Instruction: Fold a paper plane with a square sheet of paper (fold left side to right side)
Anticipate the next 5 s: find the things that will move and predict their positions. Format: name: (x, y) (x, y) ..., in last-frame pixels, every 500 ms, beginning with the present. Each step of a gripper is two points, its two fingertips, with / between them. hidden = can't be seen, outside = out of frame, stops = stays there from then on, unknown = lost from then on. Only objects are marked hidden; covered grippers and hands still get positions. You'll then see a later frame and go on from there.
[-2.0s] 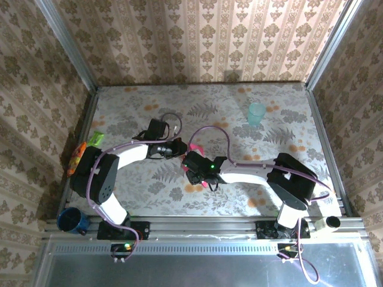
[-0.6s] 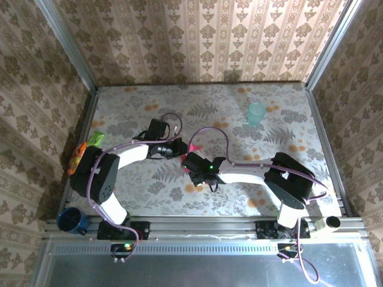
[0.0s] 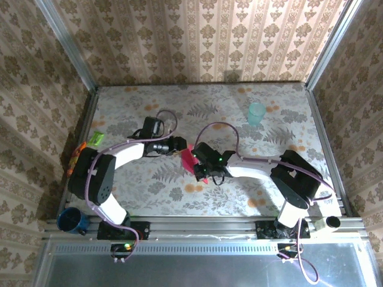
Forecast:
robot's left gripper: (184, 149)/(188, 147) (174, 152)/(178, 149) (183, 162)/(188, 159) stops
robot's right gripper: (199, 170)/(199, 170) (193, 172)/(193, 172) (190, 172)/(191, 172) (191, 171)/(191, 171) (191, 171)/(191, 171) (193, 165)/(197, 165) (189, 174)/(194, 174) (189, 178)/(194, 178) stops

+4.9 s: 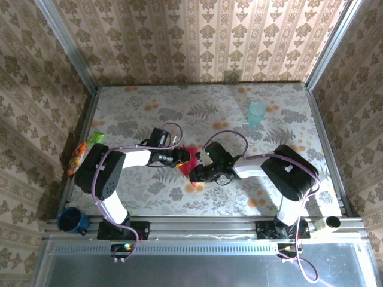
pink sheet of paper: (189, 163) (189, 163) (189, 163) (189, 163) (189, 163) (189, 163) (189, 163) (193, 159) (196, 156) stops
robot's left gripper: (185, 162)/(191, 160) (185, 162)/(191, 160) (185, 162)/(191, 160) (185, 162)/(191, 160) (185, 162)/(190, 160) (185, 162)/(190, 160) (185, 162)/(190, 160) (183, 160)/(189, 157) (181, 155)/(187, 151) (191, 152)/(194, 150) (192, 151)/(193, 151)
robot's right gripper: (189, 179)/(194, 179) (192, 170)/(197, 170) (188, 169)/(193, 169) (190, 170)/(192, 170) (193, 169)/(194, 169) (196, 170)/(196, 170) (192, 167)/(196, 167) (199, 165)/(203, 165) (202, 164)/(204, 164) (204, 165)/(206, 165) (197, 168)/(204, 166)

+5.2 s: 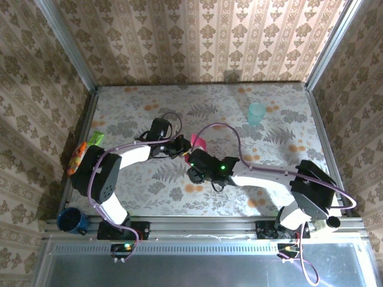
robot's left gripper: (193, 149)/(193, 149) (194, 149)/(194, 149) (194, 149)/(194, 149) (194, 149)/(194, 149) (195, 149)/(195, 149) (193, 150)/(196, 148) (178, 139)/(183, 136) (185, 156)/(190, 153) (187, 159)/(192, 156) stops
robot's right gripper: (193, 171)/(201, 168) (197, 173)/(205, 169) (198, 173)/(204, 169) (199, 172)/(204, 169) (201, 170)/(202, 170) (203, 171)/(203, 170) (201, 171)/(202, 171) (198, 173)/(198, 173) stops

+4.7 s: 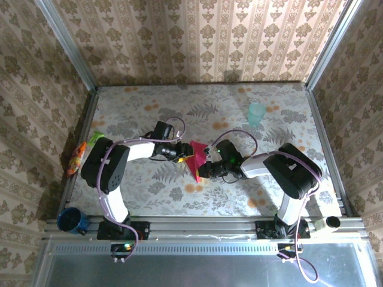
robot's left gripper: (188, 158)/(194, 155) (188, 158)/(194, 155) (189, 149)/(194, 146) (192, 153)/(197, 150) (192, 155)/(198, 152) stops
robot's right gripper: (197, 173)/(198, 173) (198, 174)/(198, 174) (202, 173)/(202, 173) (200, 170)/(200, 170) (200, 172)/(200, 172) (201, 172)/(201, 172) (201, 173)/(202, 173) (201, 165)/(206, 164) (197, 171)/(206, 168) (197, 169)/(205, 166) (199, 168)/(203, 166)

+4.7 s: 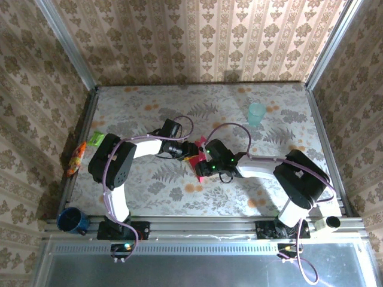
pink sheet of paper: (199, 158) (196, 159) (194, 161) (188, 162) (189, 162) stops
robot's left gripper: (193, 157)/(198, 155) (192, 157)/(198, 155) (189, 159)/(195, 157) (183, 160)/(188, 157) (180, 161)/(186, 158) (183, 161)/(190, 158) stops
robot's right gripper: (198, 169)/(205, 166) (201, 168)/(204, 167) (200, 168)/(201, 168) (195, 170)/(196, 170) (195, 171)/(196, 171) (195, 172)/(196, 172) (195, 172)/(196, 172) (194, 172)/(197, 171) (196, 165)/(201, 164) (193, 163)/(197, 162) (197, 164)/(197, 164)

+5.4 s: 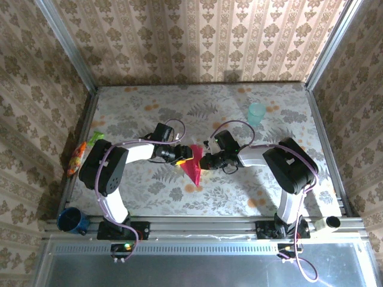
robot's left gripper: (185, 161)/(193, 158) (185, 161)/(193, 158) (185, 161)/(193, 158) (186, 161)/(193, 158) (186, 158)/(193, 155) (194, 150)/(194, 150) (195, 156)/(195, 156) stops
robot's right gripper: (200, 166)/(200, 166) (200, 165)/(200, 165) (199, 164)/(200, 163) (200, 164)/(200, 164) (200, 165)/(200, 165) (200, 165)/(201, 165) (201, 165)/(201, 164) (200, 164)/(201, 164) (201, 160)/(205, 161) (198, 163)/(199, 163) (193, 175)/(193, 175)

